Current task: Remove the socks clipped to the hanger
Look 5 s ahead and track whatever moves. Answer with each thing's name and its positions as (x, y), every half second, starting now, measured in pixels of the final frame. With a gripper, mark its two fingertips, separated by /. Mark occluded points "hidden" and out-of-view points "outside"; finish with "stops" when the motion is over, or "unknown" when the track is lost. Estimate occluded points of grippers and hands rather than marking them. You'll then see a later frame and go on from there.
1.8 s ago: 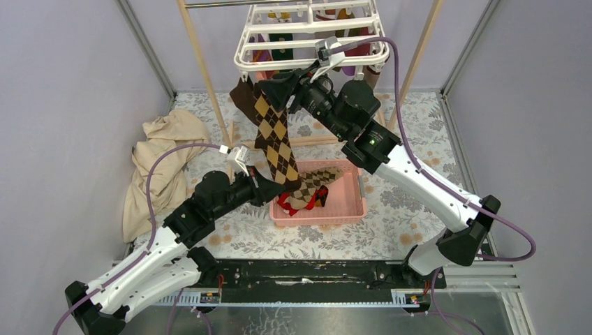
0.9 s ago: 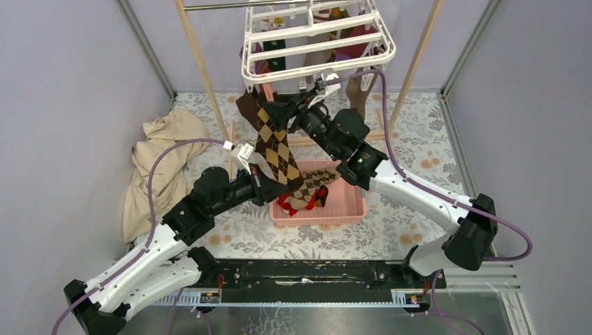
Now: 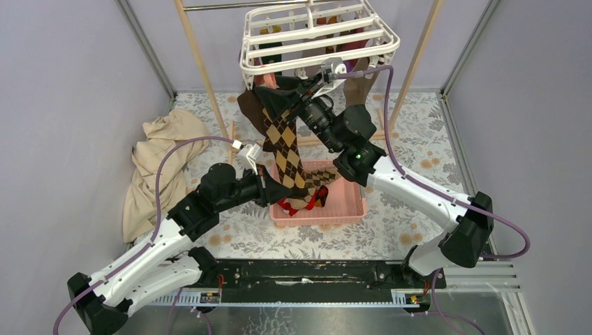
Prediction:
brown and yellow argyle sock: (284, 149) (283, 149) (286, 150) (288, 151) (293, 176) (298, 192) (302, 193) (307, 199) (308, 206) (312, 207) (315, 208)
maroon and purple sock: (352, 51) (355, 54) (355, 52) (348, 50) (353, 53) (352, 61) (350, 68) (354, 64) (347, 71) stops
dark brown sock: (252, 111) (249, 108) (253, 112) (254, 109) (256, 109) (252, 106) (250, 104) (255, 104) (246, 97) stops
robot's left gripper: (293, 192)/(293, 192) (294, 193)/(294, 193) (294, 194)/(294, 194) (294, 195)/(294, 195) (295, 195)/(295, 195) (297, 198)/(297, 198) (306, 193)/(306, 193) (327, 198)/(327, 198) (336, 192)/(347, 194) (322, 177)/(341, 182) (281, 198)/(302, 199)
robot's right gripper: (256, 87)/(273, 77) (253, 86)/(272, 75) (257, 85)/(275, 75) (269, 80)/(279, 74) (271, 79)/(276, 76) (270, 91)/(289, 82) (291, 132)/(312, 123) (322, 152)/(344, 148) (331, 171)/(355, 167) (319, 170)/(340, 163) (284, 188)/(302, 179)

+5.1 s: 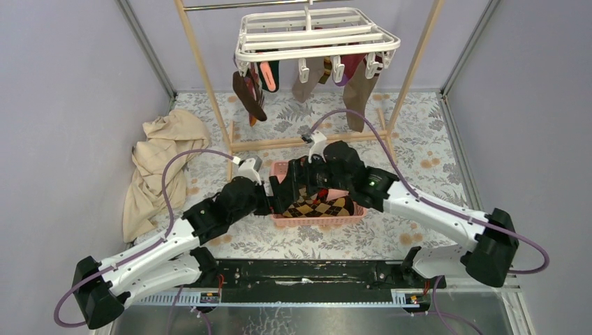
tan sock with striped cuff: (359, 94) (368, 90) (360, 94) (369, 91) (362, 92) (365, 93) (363, 95) (364, 93) (365, 94) (364, 97) (370, 113)
dark brown sock: (248, 96) (252, 112) (251, 100) (250, 103) (243, 103) (251, 100) (243, 99) (243, 100) (242, 100) (240, 98) (249, 100)
robot's left gripper: (274, 201)/(295, 201) (262, 206)/(285, 204) (272, 201)/(295, 201) (277, 192)/(300, 194) (295, 187)/(315, 193) (279, 179)/(302, 182) (267, 183)/(289, 183) (264, 182)/(287, 183) (262, 183)/(284, 183) (262, 185)/(283, 186) (262, 188)/(284, 188)
robot's right gripper: (278, 190)/(296, 181) (275, 192)/(292, 186) (283, 189)/(297, 181) (292, 184)/(307, 175) (314, 169)/(330, 163) (317, 180)/(333, 178) (312, 202)/(327, 199) (338, 131)/(361, 128) (367, 99)/(387, 102) (369, 92)/(370, 92) (375, 97)/(377, 96)

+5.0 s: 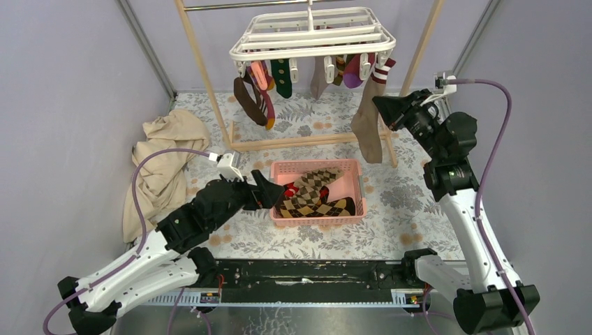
white clip hanger: (313, 37) (300, 39) (296, 36) (300, 32) (300, 31) (297, 34) (299, 33) (303, 30) (303, 32) stops
tan sock with striped cuff: (370, 113) (341, 112) (320, 125) (286, 131) (265, 121) (268, 112) (281, 115) (296, 121) (310, 120) (322, 119) (308, 122)
olive sock with orange toe: hidden hidden hidden (382, 93) (370, 107) (362, 113) (367, 107) (378, 100) (383, 95) (381, 89) (371, 103)
maroon and purple sock: (353, 70) (357, 76) (378, 79) (370, 95) (352, 108) (341, 113) (346, 113) (357, 112) (363, 104) (363, 96) (359, 105)
dark brown sock: (249, 100) (233, 92) (229, 72) (236, 50) (260, 31) (280, 21) (273, 23) (257, 31) (249, 42) (242, 52) (248, 45)
robot's right gripper: (375, 97)/(377, 96) (340, 109)/(341, 108) (311, 116)/(313, 114) (276, 125)/(277, 124) (255, 121)/(257, 119) (246, 131)/(260, 115) (285, 138)/(302, 117) (370, 107)/(398, 105) (390, 100)/(407, 107) (379, 88)/(383, 89) (387, 95)/(388, 95)

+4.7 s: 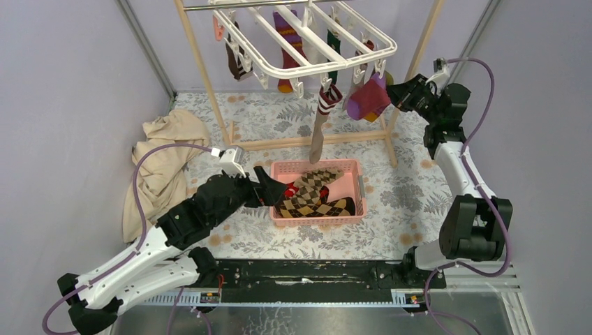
tan sock with striped cuff: (322, 121) (301, 122) (275, 123) (260, 103) (247, 79) (248, 83) stops
olive sock with orange toe: (383, 91) (365, 109) (341, 125) (311, 130) (283, 135) (288, 140) (294, 144) (295, 145) (297, 147) (298, 147) (302, 149)
maroon and purple sock: (368, 98) (355, 108) (335, 116) (305, 121) (277, 125) (278, 125) (280, 125) stops
dark brown sock: (239, 53) (252, 41) (269, 27) (293, 21) (317, 16) (317, 18) (318, 20) (328, 20) (331, 21) (317, 22) (317, 22)
robot's left gripper: (265, 186)/(287, 186) (266, 186)/(288, 187) (265, 186)/(287, 186) (265, 186)/(287, 186) (264, 185)/(285, 185) (269, 179)/(290, 180) (286, 166)/(304, 172) (286, 164)/(302, 171) (297, 161)/(301, 164) (294, 163)/(294, 163) (291, 167)/(291, 167)
robot's right gripper: (381, 88)/(382, 89) (386, 97)/(386, 97) (332, 117)/(333, 116) (282, 121)/(283, 120) (265, 124)/(266, 123) (282, 139)/(283, 139) (285, 148)/(285, 147) (287, 150)/(287, 149) (286, 151)/(287, 150) (288, 153)/(289, 152) (293, 160)/(308, 148)

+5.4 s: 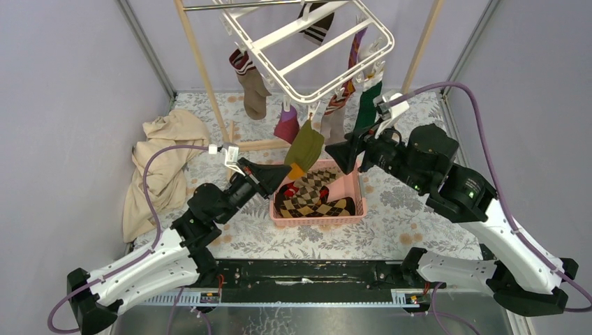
tan sock with striped cuff: (251, 84) (251, 85) (251, 86) (253, 90) (255, 94) stops
olive sock with orange toe: (304, 150) (309, 149) (314, 149) (320, 149) (324, 149) stops
maroon and purple sock: (287, 126) (287, 128) (287, 130) (292, 132) (298, 132) (298, 132) (298, 132) (299, 133) (300, 131) stops
dark brown sock: (316, 21) (319, 21) (322, 20) (316, 20) (308, 20) (306, 21) (303, 21) (305, 22) stops
robot's left gripper: (292, 167)/(292, 167) (294, 166)/(294, 166) (303, 166)/(303, 166) (310, 161)/(310, 161) (315, 162)/(315, 162) stops
robot's right gripper: (326, 146)/(345, 135) (322, 125)/(336, 120) (322, 109)/(338, 107) (319, 111)/(336, 109) (320, 111)/(338, 108) (320, 106)/(338, 104) (325, 106)/(332, 105) (322, 106)/(337, 104) (320, 102)/(337, 101) (323, 101)/(330, 100) (318, 102)/(338, 100)

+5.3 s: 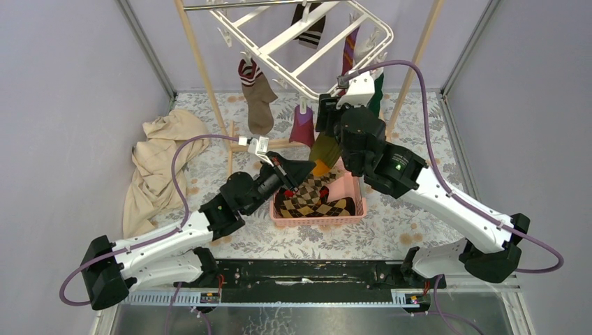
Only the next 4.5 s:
dark brown sock: (309, 24) (305, 24) (304, 23) (304, 23) (304, 22) (307, 23) (307, 25) (305, 26) (299, 25) (296, 25)
robot's left gripper: (315, 163)/(315, 163) (313, 163)/(313, 163) (311, 159)/(311, 159) (312, 157)/(312, 157) (315, 157)/(315, 157) (315, 156)/(315, 156) (312, 155)/(312, 155) (314, 152)/(314, 152) stops
robot's right gripper: (321, 104)/(344, 102) (323, 108)/(356, 106) (338, 119)/(367, 117) (335, 112)/(358, 111) (323, 104)/(347, 103) (321, 100)/(344, 101) (323, 103)/(345, 104) (334, 102)/(356, 103) (329, 104)/(355, 105) (331, 106)/(354, 107)

